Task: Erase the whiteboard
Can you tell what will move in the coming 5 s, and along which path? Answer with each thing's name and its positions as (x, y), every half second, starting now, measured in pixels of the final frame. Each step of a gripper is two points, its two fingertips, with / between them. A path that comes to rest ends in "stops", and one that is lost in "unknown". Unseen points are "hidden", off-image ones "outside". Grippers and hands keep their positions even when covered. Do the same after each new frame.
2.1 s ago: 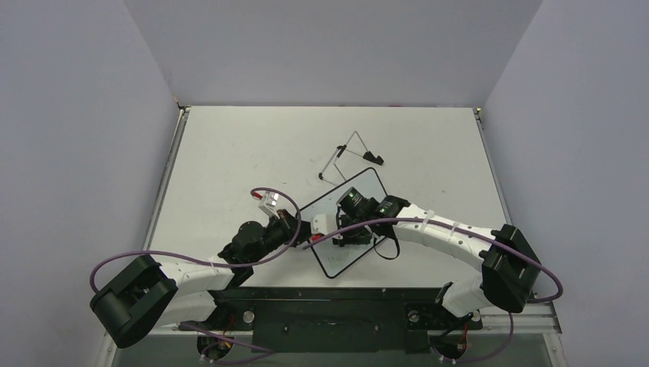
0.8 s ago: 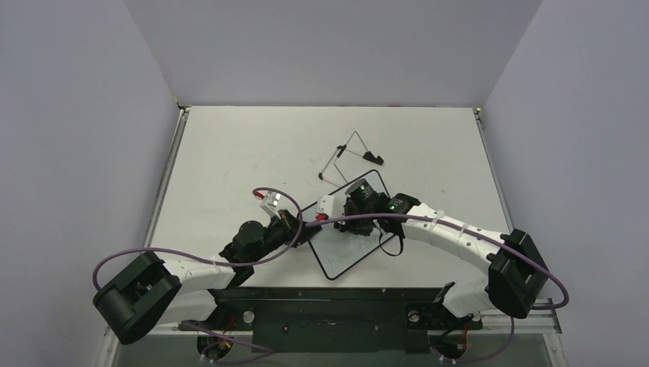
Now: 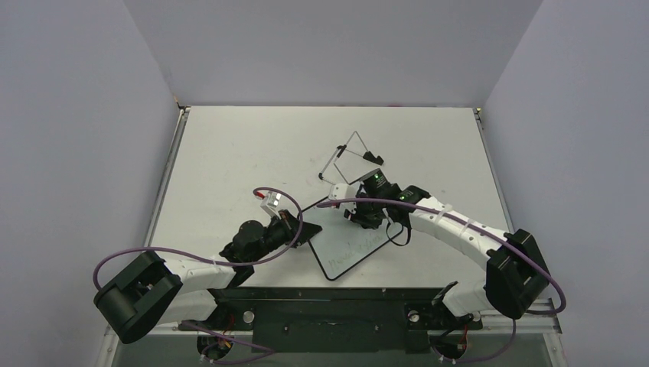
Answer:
blue eraser: (358, 217) (362, 211) (356, 225) (366, 205) (361, 221) (367, 218) (368, 224) (370, 228) (372, 224) (367, 229) (367, 238)
robot's right gripper: (360, 223)/(361, 220) (365, 216)/(366, 213) (359, 230)/(359, 226) (367, 209)/(369, 206) (361, 232)/(361, 229) (365, 233)/(365, 230) (370, 222)/(371, 219) (371, 229)/(371, 225) (373, 232)/(373, 229) (367, 231)/(367, 228) (372, 232)/(372, 228)

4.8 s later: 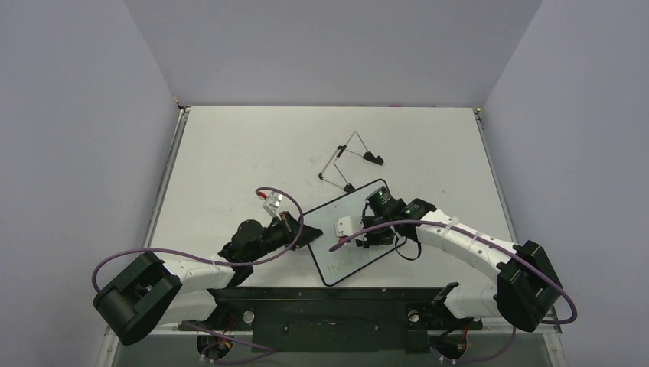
blue eraser: (368, 239) (364, 235) (366, 228) (363, 235) (364, 233) (372, 222) (372, 221) (369, 224) (370, 219) (375, 214) (374, 224)
robot's right gripper: (372, 241)/(372, 238) (367, 235)/(367, 232) (372, 232)/(372, 229) (362, 244)/(362, 241) (371, 226)/(371, 223) (372, 226)/(373, 223) (371, 228)/(372, 225) (374, 213)/(376, 210) (368, 238)/(368, 235) (374, 223)/(375, 220) (378, 228)/(379, 225)

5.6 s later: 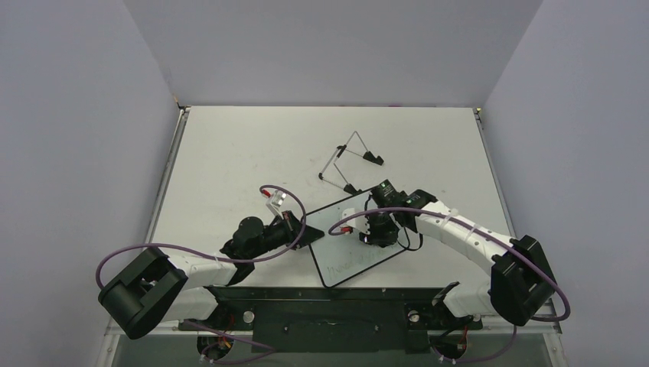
blue eraser: (373, 236) (372, 237) (376, 229) (376, 236) (377, 237) (378, 238) (380, 232) (382, 228) (384, 221) (385, 226) (385, 232)
robot's right gripper: (377, 242)/(377, 239) (377, 236)/(377, 233) (383, 229)/(383, 226) (383, 233)/(383, 230) (389, 225)/(389, 222) (380, 240)/(379, 237) (386, 227)/(387, 224) (381, 241)/(381, 238) (387, 226)/(388, 223) (388, 235)/(388, 232) (388, 236)/(388, 233)

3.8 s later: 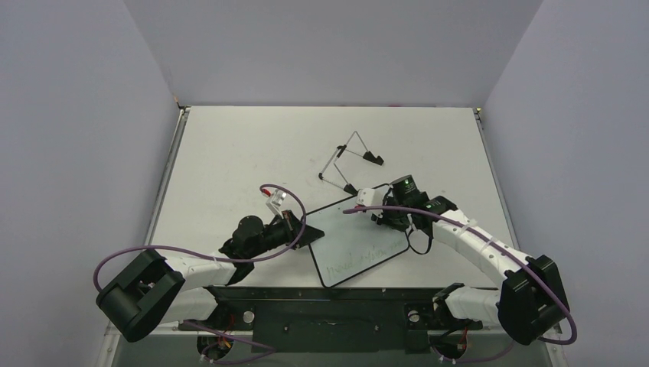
blue eraser: (384, 219) (385, 224) (385, 230) (386, 231) (389, 226) (391, 221) (394, 218) (395, 223) (385, 233) stops
robot's right gripper: (389, 223)/(390, 220) (384, 241)/(385, 238) (392, 226)/(393, 223) (395, 227)/(396, 224) (386, 243)/(386, 239) (395, 222)/(396, 219) (394, 227)/(395, 224) (393, 230)/(394, 227) (385, 241)/(385, 238) (389, 234)/(390, 231) (392, 231)/(393, 228)

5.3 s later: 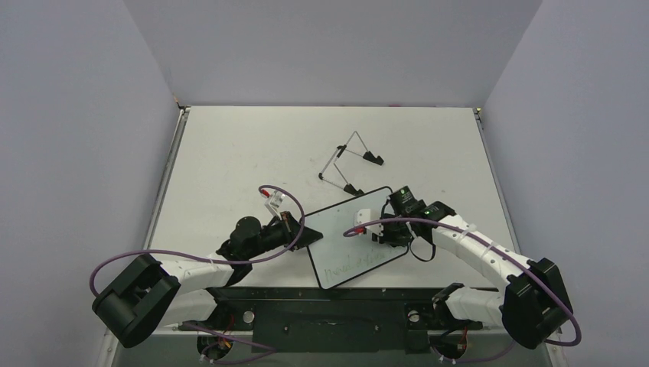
blue eraser: (385, 237) (390, 232) (391, 224) (389, 226) (387, 230) (387, 236) (387, 218) (385, 218) (387, 211) (386, 203) (377, 207)
robot's right gripper: (389, 241)/(389, 238) (390, 238)/(391, 235) (393, 226)/(394, 223) (388, 244)/(388, 241) (394, 226)/(395, 223) (396, 239)/(396, 236) (392, 229)/(393, 226) (400, 218)/(402, 215) (389, 221)/(391, 219) (387, 226)/(388, 223) (392, 188)/(394, 185)

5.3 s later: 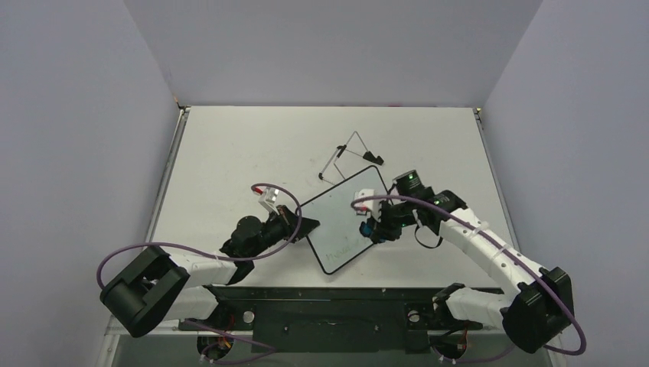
blue eraser: (366, 229) (339, 253) (348, 263) (345, 256) (347, 253) (349, 242) (339, 264) (338, 252) (341, 255) (344, 259) (347, 249)
robot's right gripper: (372, 235)/(372, 232) (343, 256)/(342, 253) (353, 262)/(352, 259) (348, 250)/(347, 247) (354, 245)/(354, 242) (355, 241)/(355, 238) (345, 268)/(344, 265) (347, 240)/(347, 237) (355, 250)/(354, 247) (353, 255)/(353, 251) (362, 240)/(362, 237)

